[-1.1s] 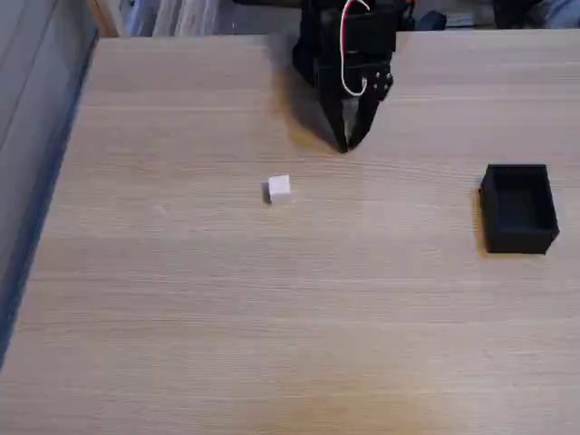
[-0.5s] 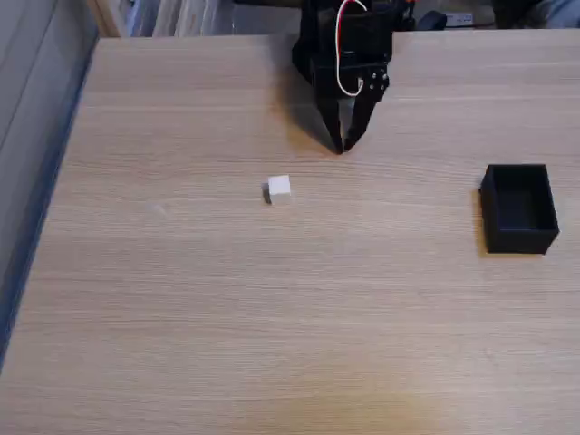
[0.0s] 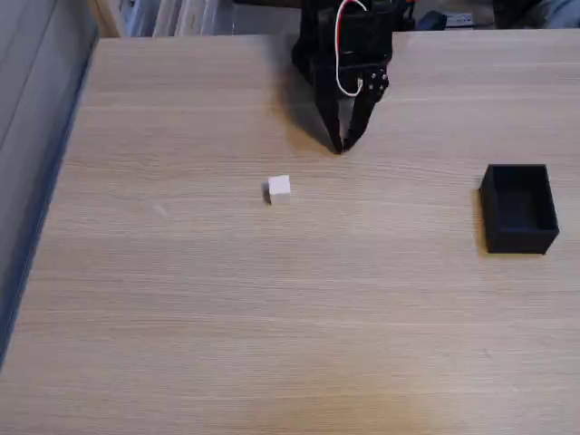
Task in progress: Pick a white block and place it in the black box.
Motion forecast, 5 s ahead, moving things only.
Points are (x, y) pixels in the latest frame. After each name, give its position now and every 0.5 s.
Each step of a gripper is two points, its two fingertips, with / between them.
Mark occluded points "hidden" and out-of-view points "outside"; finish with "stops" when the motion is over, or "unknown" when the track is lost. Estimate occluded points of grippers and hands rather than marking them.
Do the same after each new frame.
white block: (279, 189) (279, 189) (279, 189) (279, 189) (279, 189) (279, 189) (279, 189) (277, 190) (273, 190) (273, 189) (312, 177)
gripper: (343, 150)/(343, 150) (343, 150)/(343, 150) (340, 150)/(340, 150) (335, 138)/(354, 137) (297, 143)/(332, 143) (272, 160)/(308, 162) (265, 171)/(301, 173) (262, 189)/(298, 192) (262, 199)/(297, 202) (263, 199)/(277, 200) (292, 189)/(308, 189)

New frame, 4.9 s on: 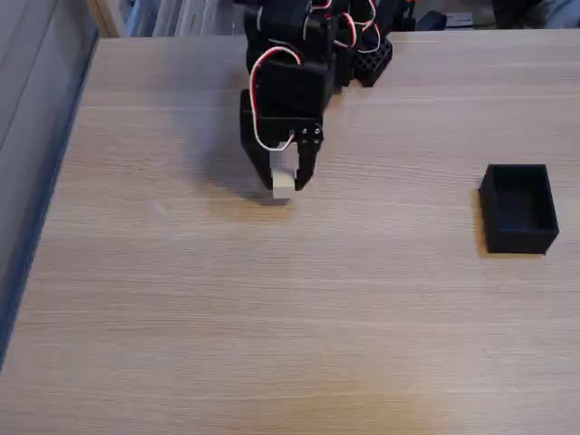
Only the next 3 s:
white block: (284, 184) (427, 148) (503, 151) (513, 182) (519, 205) (515, 204) (513, 203)
gripper: (275, 192)/(290, 193) (417, 159)/(433, 154) (496, 164)/(510, 157) (531, 174)/(547, 166) (521, 179)/(539, 170) (420, 161)/(420, 161) (343, 150)/(343, 150)

